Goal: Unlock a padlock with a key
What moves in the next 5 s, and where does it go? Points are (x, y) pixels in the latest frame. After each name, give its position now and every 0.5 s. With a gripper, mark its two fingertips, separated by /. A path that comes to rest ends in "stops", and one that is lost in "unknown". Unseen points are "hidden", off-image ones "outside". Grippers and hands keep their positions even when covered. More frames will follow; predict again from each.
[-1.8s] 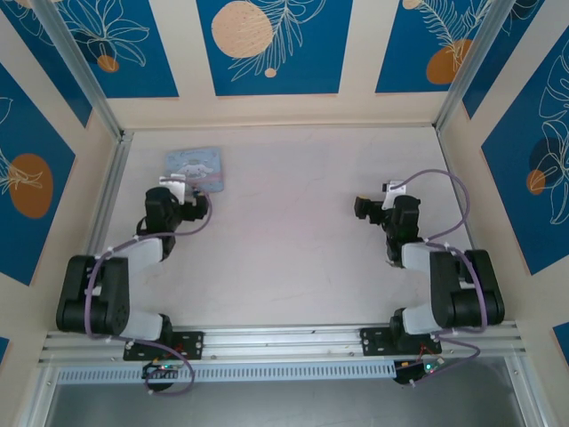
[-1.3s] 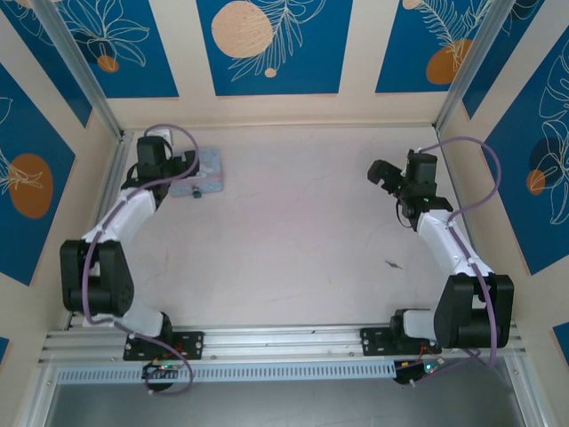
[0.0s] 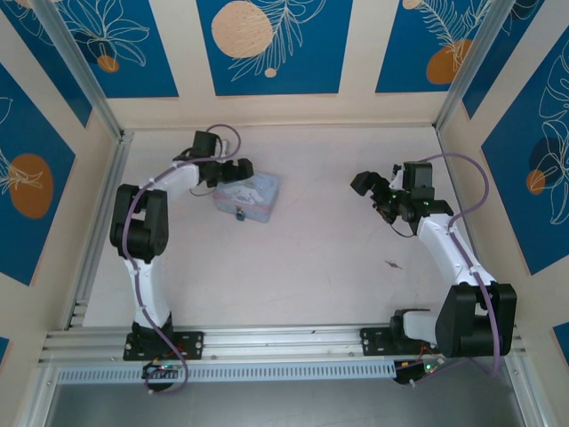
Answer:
light blue tin box: (247, 196) (273, 218) (283, 222) (294, 225) (295, 221) (295, 216) stops
small padlock: (240, 215) (267, 239) (282, 247) (293, 249) (295, 246) (294, 241) stops
robot's left gripper: (223, 177)/(247, 171) (241, 206)/(267, 198) (252, 220)/(277, 212) (263, 227)/(288, 219) (264, 221)/(289, 212) (261, 209)/(284, 197) (258, 205)/(281, 191) (227, 206)/(250, 189) stops
robot's right gripper: (362, 182)/(382, 203) (350, 190)/(369, 211) (333, 203)/(355, 223) (346, 218)/(365, 242) (325, 228)/(345, 251) (311, 205)/(329, 229) (332, 194)/(348, 221) (395, 231)/(403, 254) (402, 251)/(404, 268) (402, 257)/(402, 271) (402, 260)/(403, 270)

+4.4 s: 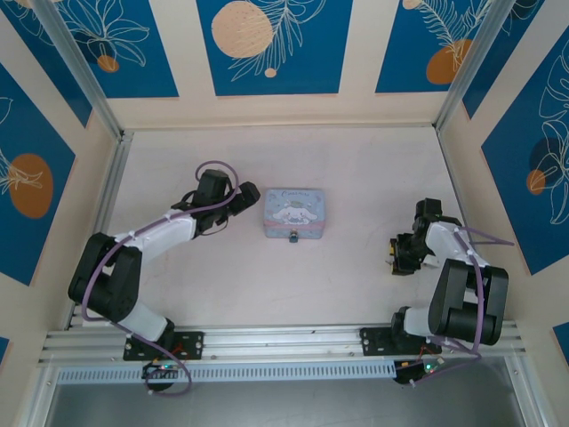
small keys on a ring: (393, 264) (393, 264) (392, 263) (376, 259) (330, 271) (316, 273) stops
robot's right gripper: (402, 257)/(402, 271) (402, 259)/(402, 271) (402, 264)/(402, 268) (386, 257)/(387, 258) (336, 267)/(337, 267) (318, 254)/(331, 264) (317, 257)/(328, 265) (311, 256)/(322, 261) (308, 258)/(322, 261) (312, 264)/(324, 266) (315, 264)/(319, 264)

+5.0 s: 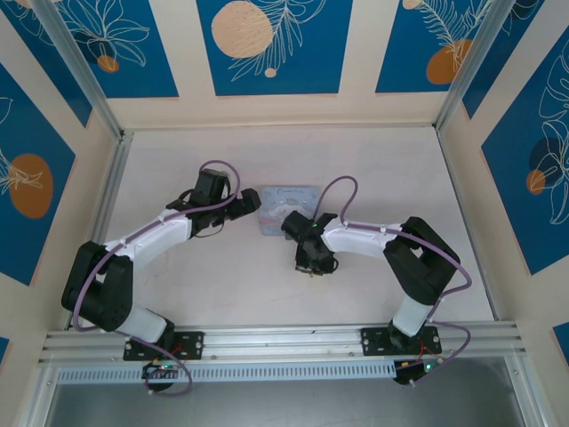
small keys on a ring: (312, 271) (313, 260) (310, 243) (296, 207) (285, 197) (281, 194) (280, 193) (281, 194) (281, 194) (284, 197) (285, 197)
robot's left gripper: (227, 210)/(253, 198) (227, 209)/(253, 198) (239, 207)/(262, 194) (256, 198)/(267, 180) (264, 195)/(268, 181) (272, 197)/(275, 188) (275, 196)/(277, 189) (277, 196)/(278, 192) (278, 194)/(278, 194) (277, 193)/(277, 193) (274, 196)/(277, 189)
robot's right gripper: (315, 264)/(318, 264) (318, 259)/(319, 259) (320, 233)/(321, 233) (306, 200)/(307, 200) (294, 185)/(295, 186) (291, 184)/(291, 184) (290, 184)/(290, 184) (291, 185)/(291, 186) (292, 185)/(292, 186) (295, 189)/(296, 189) (296, 188)/(296, 188)

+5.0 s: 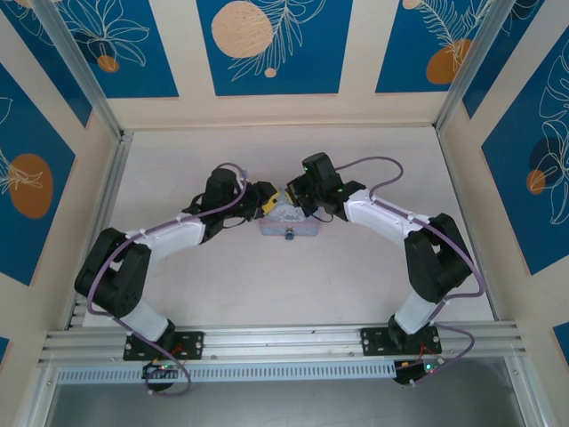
small keys on a ring: (285, 197) (282, 196) (282, 197) (284, 197) (284, 198) (288, 199) (292, 199) (301, 205) (308, 203) stops
robot's left gripper: (274, 197)/(277, 189) (276, 196)/(279, 189) (278, 195)/(279, 192) (280, 194)/(280, 194) (280, 195)/(280, 195) (280, 197)/(280, 197) (285, 196)/(285, 196) (296, 203)/(296, 203) (302, 200)/(302, 200) stops
robot's right gripper: (296, 188)/(296, 188) (290, 186)/(291, 187) (290, 187)/(291, 187) (292, 188)/(292, 188) (296, 178)/(301, 195) (319, 188)/(325, 205) (320, 180)/(328, 194) (316, 179)/(323, 185) (311, 187)/(316, 191) (311, 191)/(313, 193) (314, 192)/(314, 192)

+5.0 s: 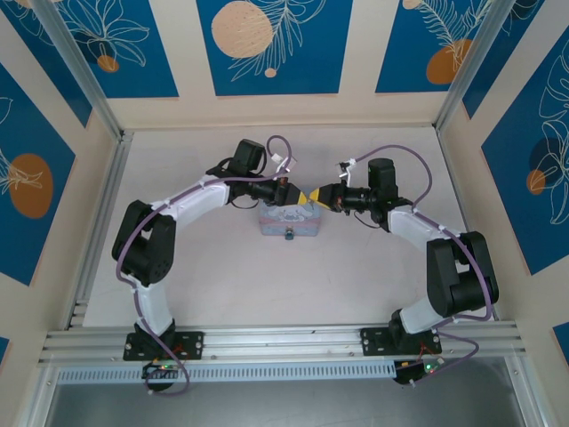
small keys on a ring: (310, 203) (308, 205) (307, 202) (300, 196) (297, 192) (298, 190) (303, 188) (311, 191) stops
robot's left gripper: (305, 200)/(305, 200) (296, 192)/(307, 190) (279, 193)/(288, 182) (286, 183)/(290, 175) (291, 183)/(293, 178) (293, 180)/(293, 179) (300, 174)/(300, 174) (312, 180)/(312, 180) stops
robot's right gripper: (314, 192)/(314, 192) (313, 199)/(314, 199) (317, 191)/(317, 192) (308, 183)/(308, 183) (308, 182)/(308, 182) (308, 181)/(308, 181) (334, 178)/(336, 189) (323, 179)/(325, 184) (318, 179)/(320, 183) stops

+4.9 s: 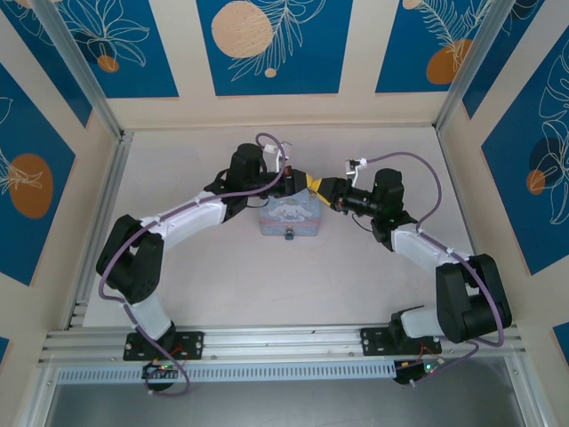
small keys on a ring: (311, 191) (311, 190) (310, 189) (312, 189) (306, 199) (302, 201) (300, 199) (299, 198) (297, 193) (293, 185) (292, 177)
robot's left gripper: (311, 177)/(311, 177) (311, 176)/(311, 176) (311, 174)/(311, 174) (302, 180)/(312, 175) (293, 188)/(304, 176) (289, 193)/(300, 181) (292, 192)/(298, 186) (295, 190)/(295, 190) (294, 185)/(294, 185) (288, 166)/(288, 166) (283, 156)/(283, 156)
robot's right gripper: (316, 178)/(318, 183) (315, 184)/(317, 188) (315, 186)/(315, 187) (317, 189)/(317, 190) (314, 195)/(315, 196) (308, 198)/(309, 198) (307, 198)/(308, 198) (308, 198)/(308, 198) (326, 184)/(337, 191) (320, 171)/(323, 187) (306, 173)/(305, 185)

